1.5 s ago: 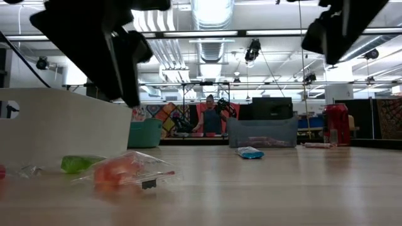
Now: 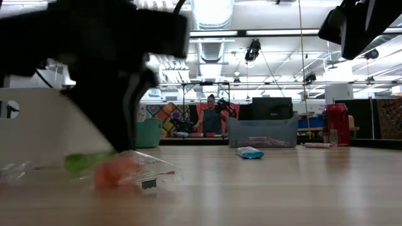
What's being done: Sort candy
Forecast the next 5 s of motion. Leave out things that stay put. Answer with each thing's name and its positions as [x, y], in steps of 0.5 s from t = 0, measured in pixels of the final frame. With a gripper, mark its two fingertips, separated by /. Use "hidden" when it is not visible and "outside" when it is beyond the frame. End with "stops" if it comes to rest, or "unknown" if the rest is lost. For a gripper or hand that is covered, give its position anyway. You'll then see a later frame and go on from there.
green wrapped candy: [90, 162] [93, 115] [96, 68] [98, 40] hidden hidden hidden hidden hidden hidden hidden
robot's left gripper: [124, 159]/[124, 159] [145, 115]/[145, 115] [151, 62]/[151, 62] [82, 33]/[82, 33] [88, 27]/[88, 27] outside [54, 5]/[54, 5] [41, 5]/[41, 5] [90, 7]/[90, 7] [112, 12]/[112, 12] [114, 13]/[114, 13]
robot's right gripper: [370, 35]/[349, 56] [390, 26]/[362, 50] [401, 21]/[371, 46] [401, 22]/[371, 47] [364, 24]/[340, 46] [327, 61]/[312, 71] outside outside [303, 99]/[311, 101] [240, 102]/[259, 106] [242, 150]/[262, 150]

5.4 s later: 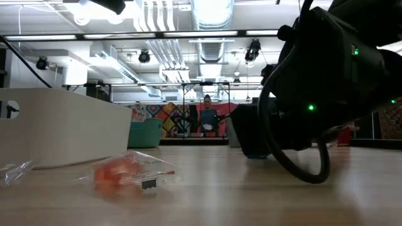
blue and white snack bar: [255, 153] [261, 153] [264, 153] [264, 153] [264, 153] [264, 153] [263, 149] [248, 124] [225, 86] [178, 66] [158, 81]
robot's left gripper: [120, 9]/[120, 9] outside outside outside outside outside outside outside outside outside outside
robot's right gripper: [255, 157]/[266, 155] [266, 136]/[266, 136] [288, 95]/[289, 95] [288, 101]/[288, 101] [270, 94]/[271, 95] [265, 116]/[270, 115] [264, 156]/[272, 151] [266, 166]/[269, 164] [242, 114]/[243, 114] [184, 68]/[185, 69] [150, 87]/[151, 87]

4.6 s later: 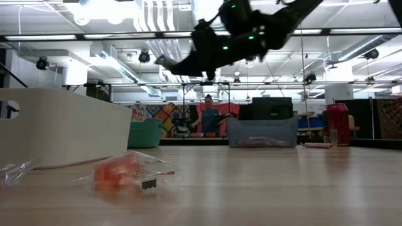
blue and white snack bar: [168, 63] [156, 86] [144, 108] hidden hidden hidden hidden hidden hidden hidden hidden
robot's left gripper: outside outside outside outside outside outside outside outside outside [150, 32]/[137, 18] [166, 100]/[150, 98]
robot's right gripper: [176, 71]/[176, 71] [148, 92]/[149, 93] [145, 102]/[151, 104] [150, 86]/[152, 91] [178, 95]/[179, 97] [182, 91]/[183, 93] [182, 92]/[182, 94] [209, 110]/[208, 111] [245, 111]/[242, 114] [323, 36]/[314, 46] [337, 4]/[327, 16]

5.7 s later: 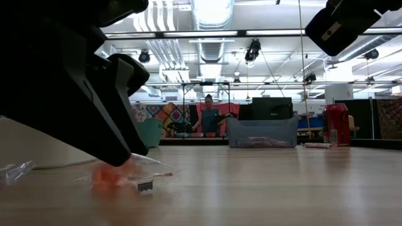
orange candy in clear wrapper: [126, 173] [114, 140] [101, 107] hidden hidden hidden hidden hidden hidden hidden hidden
robot's left gripper: [143, 155]/[129, 160] [142, 141]/[142, 141] [133, 36]/[133, 36] [85, 95]/[85, 95] [109, 45]/[110, 44] outside outside outside outside outside outside
robot's right gripper: [349, 3]/[336, 17] [349, 4]/[336, 17] [343, 5]/[331, 18] [306, 21]/[298, 29] [299, 23]/[294, 33] outside/[400, 97] outside outside outside outside outside/[393, 113]

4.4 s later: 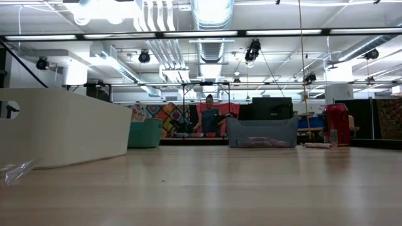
blue and white snack bar: hidden hidden hidden [261, 17] [234, 2] [221, 5] [154, 34] [119, 99] hidden hidden hidden
robot's left gripper: outside outside outside outside outside outside [167, 18]/[167, 18] [128, 89]/[128, 89] [130, 110]/[130, 110] [125, 117]/[128, 118] [136, 87]/[140, 86]
robot's right gripper: outside outside [305, 51]/[305, 52] [271, 23]/[272, 25] outside [221, 1]/[223, 5] [204, 21]/[213, 26] [213, 58]/[221, 56] [218, 74]/[226, 70] [223, 77]/[230, 74] [280, 90]/[287, 87]

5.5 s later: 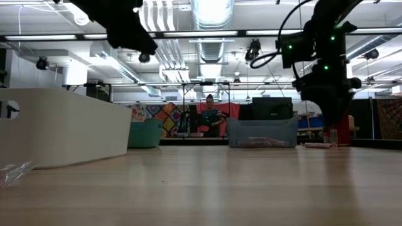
pink candy roll: [318, 145] [318, 145] [318, 145] [318, 145] [322, 143] [278, 111] [254, 97] [257, 120] [257, 136] [261, 140] [263, 141]
robot's left gripper: [154, 54]/[156, 51] [157, 30]/[158, 24] [157, 28]/[159, 22] [158, 28]/[159, 22] [158, 27]/[159, 21] [159, 29]/[160, 23] [165, 36]/[166, 32] [164, 37]/[165, 32] [162, 40]/[163, 36] stops
robot's right gripper: [330, 124]/[337, 120] [314, 128]/[321, 125] [318, 139]/[325, 135] [321, 147]/[328, 144] [327, 145]/[327, 145] [300, 121]/[301, 121] [253, 87]/[254, 87] [260, 120]/[261, 120] [260, 127]/[261, 127] [265, 134]/[266, 134] [271, 127]/[271, 127]

